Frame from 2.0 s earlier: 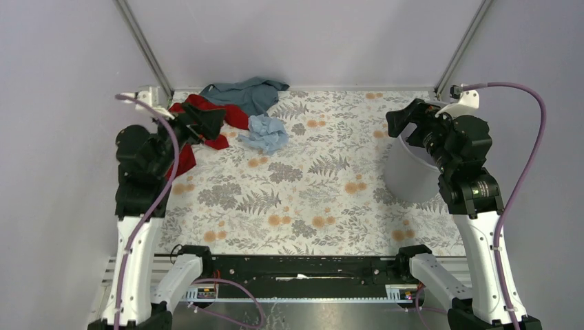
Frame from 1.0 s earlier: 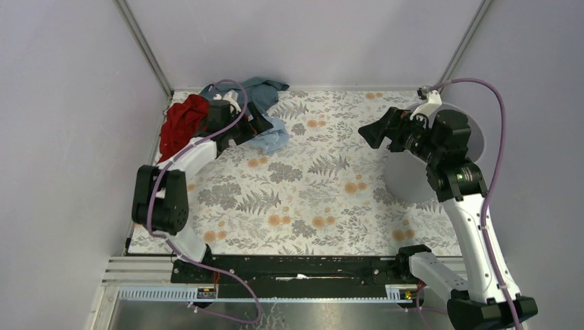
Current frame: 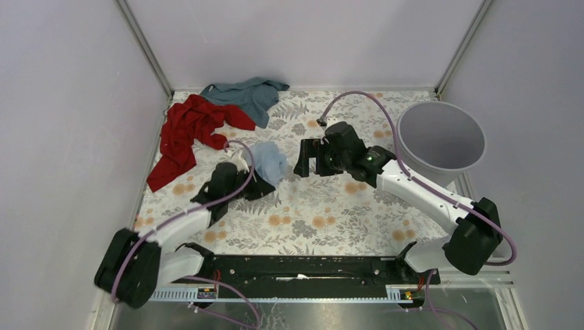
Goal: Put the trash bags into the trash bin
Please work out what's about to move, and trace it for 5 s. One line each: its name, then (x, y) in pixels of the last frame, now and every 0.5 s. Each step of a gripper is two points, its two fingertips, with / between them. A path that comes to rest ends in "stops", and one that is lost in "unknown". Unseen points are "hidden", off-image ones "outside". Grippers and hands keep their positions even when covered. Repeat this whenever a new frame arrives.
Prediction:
light blue plastic bag: (266, 164) (261, 180) (257, 179) (279, 186) (291, 196) (292, 201) (289, 201) (296, 202) (297, 205) (297, 204) (302, 205)
robot's left gripper: (274, 187)/(274, 187) (273, 211)/(282, 210) (258, 194)/(274, 193) (250, 194)/(270, 189) (266, 204)/(285, 198) (277, 211)/(281, 210) (280, 209)/(284, 208) (266, 208)/(280, 204) (275, 221)/(284, 217) (280, 205)/(280, 205) (280, 215)/(280, 215)
robot's right gripper: (295, 170)/(318, 168) (280, 174)/(302, 176) (266, 176)/(278, 176) (297, 197)/(297, 197) (309, 216)/(309, 216) (309, 217)/(314, 215) (297, 207)/(314, 201) (314, 204)/(315, 204) (317, 207)/(318, 207) (314, 212)/(323, 209) (298, 160)/(319, 150)

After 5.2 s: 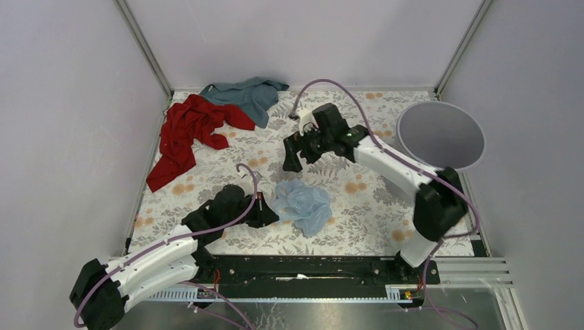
light blue plastic bag: (304, 206) (304, 207) (303, 183) (298, 167) (291, 174) (284, 183) (278, 179) (273, 174) (258, 168) (265, 169) (273, 173)
robot's left gripper: (279, 217)/(279, 217) (278, 220)/(278, 220) (268, 201)/(268, 201) (243, 169)/(243, 169) (228, 183)/(228, 183) (239, 176)/(239, 176) (254, 175)/(254, 175) (253, 173)/(253, 173) (203, 155)/(203, 155) (264, 147)/(264, 147) (291, 159)/(291, 159)
robot's right gripper: (284, 169)/(300, 156) (277, 195)/(287, 185) (297, 158)/(297, 158) (346, 140)/(347, 140) (352, 154)/(354, 154) (326, 162)/(346, 159) (283, 201)/(307, 193) (284, 198)/(291, 198) (310, 186)/(310, 186) (289, 178)/(291, 177) (313, 190)/(333, 183)

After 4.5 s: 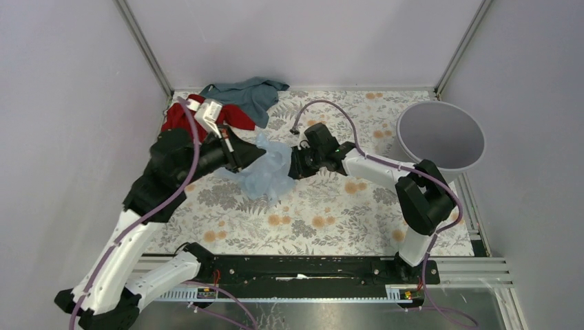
light blue plastic bag: (266, 170) (273, 173) (278, 175) (279, 173) (291, 169) (300, 166) (300, 167) (295, 166) (284, 168) (278, 190) (280, 204)
robot's left gripper: (266, 148)/(266, 148) (292, 158)/(292, 158) (298, 156)/(298, 156) (307, 154)/(307, 154) (254, 159)/(272, 152) (235, 183)/(249, 163) (266, 162)/(273, 144) (273, 149)/(273, 149) (252, 144)/(252, 144) (253, 164)/(253, 164) (258, 167)/(258, 167)
robot's right gripper: (289, 177)/(293, 176) (313, 190)/(333, 183) (307, 178)/(325, 170) (301, 160)/(314, 156) (328, 163)/(328, 163) (323, 169)/(323, 169) (323, 172)/(323, 172) (327, 175)/(327, 175) (327, 164)/(327, 164) (317, 154)/(338, 147) (295, 195)/(314, 179)

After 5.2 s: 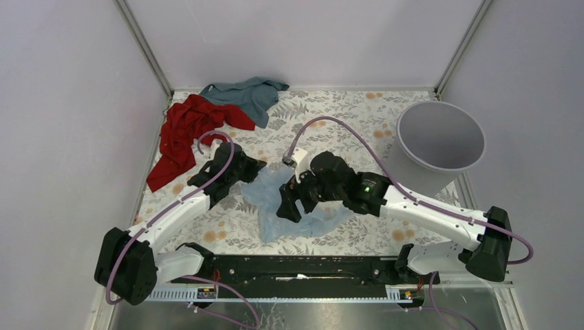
light blue plastic bag: (285, 204) (283, 194) (276, 185) (265, 182) (278, 187) (285, 191) (288, 194) (291, 199) (279, 144) (259, 70) (269, 146)
robot's left gripper: (264, 162)/(264, 162) (271, 156)/(271, 156) (251, 152)/(251, 152) (222, 130)/(222, 130) (240, 153)/(240, 153) (249, 160)/(249, 160) (251, 163)/(251, 163) (251, 163)/(251, 163) (237, 150)/(237, 150) (222, 99)/(222, 99) (243, 168)/(243, 168)
robot's right gripper: (277, 213)/(290, 197) (267, 217)/(279, 197) (270, 215)/(271, 213) (278, 228)/(289, 208) (284, 194)/(310, 183) (287, 135)/(316, 136) (277, 145)/(303, 149) (293, 146)/(293, 146) (313, 127)/(313, 127) (320, 83)/(320, 83) (319, 161)/(319, 161)

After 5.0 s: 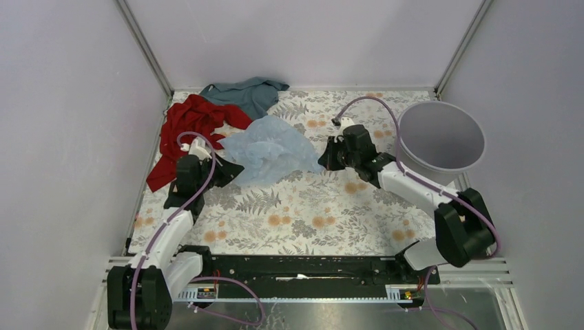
light blue plastic bag: (270, 151) (287, 153) (285, 157) (285, 163) (303, 160) (299, 161) (297, 161) (297, 161) (292, 147) (277, 105) (274, 90)
robot's left gripper: (243, 167)/(243, 167) (263, 161)/(263, 161) (244, 183)/(260, 172) (243, 180)/(258, 172) (276, 177)/(296, 176) (244, 182)/(269, 179) (249, 170)/(269, 164) (261, 170)/(266, 169) (263, 168)/(263, 168) (256, 82)/(256, 82) (253, 135)/(253, 135)
robot's right gripper: (320, 161)/(320, 161) (331, 179)/(331, 179) (335, 179)/(335, 179) (336, 180)/(336, 180) (337, 180)/(340, 180) (337, 183)/(341, 182) (337, 183)/(341, 182) (330, 182)/(354, 178) (349, 191)/(350, 191) (324, 101)/(324, 101) (316, 130)/(316, 130)

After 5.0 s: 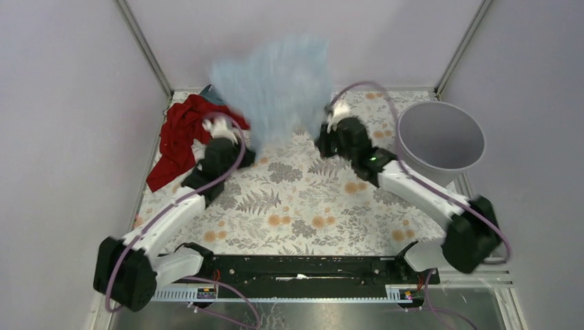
light blue plastic bag: (274, 89) (278, 75) (279, 101) (270, 82) (265, 162) (267, 167) (256, 167) (241, 176) stops
grey trash bin: (434, 151) (434, 151) (434, 151) (434, 151) (434, 151) (434, 151) (434, 151) (434, 151) (425, 155) (376, 149) (352, 149)
robot's left gripper: (254, 149)/(254, 149) (212, 46)/(212, 46) (251, 190)/(251, 190) (192, 97)/(192, 97) (245, 184)/(245, 184) (236, 149)/(236, 149) (207, 150)/(207, 150) (208, 151)/(208, 151) (215, 149)/(215, 149) (200, 151)/(200, 151) (195, 152)/(195, 152)
robot's right gripper: (316, 141)/(316, 141) (356, 54)/(356, 54) (327, 189)/(327, 189) (357, 88)/(357, 88) (325, 182)/(325, 182) (316, 154)/(316, 154) (315, 158)/(337, 150) (386, 127)/(419, 129) (379, 140)/(382, 139) (316, 153)/(318, 152) (300, 169)/(323, 152)

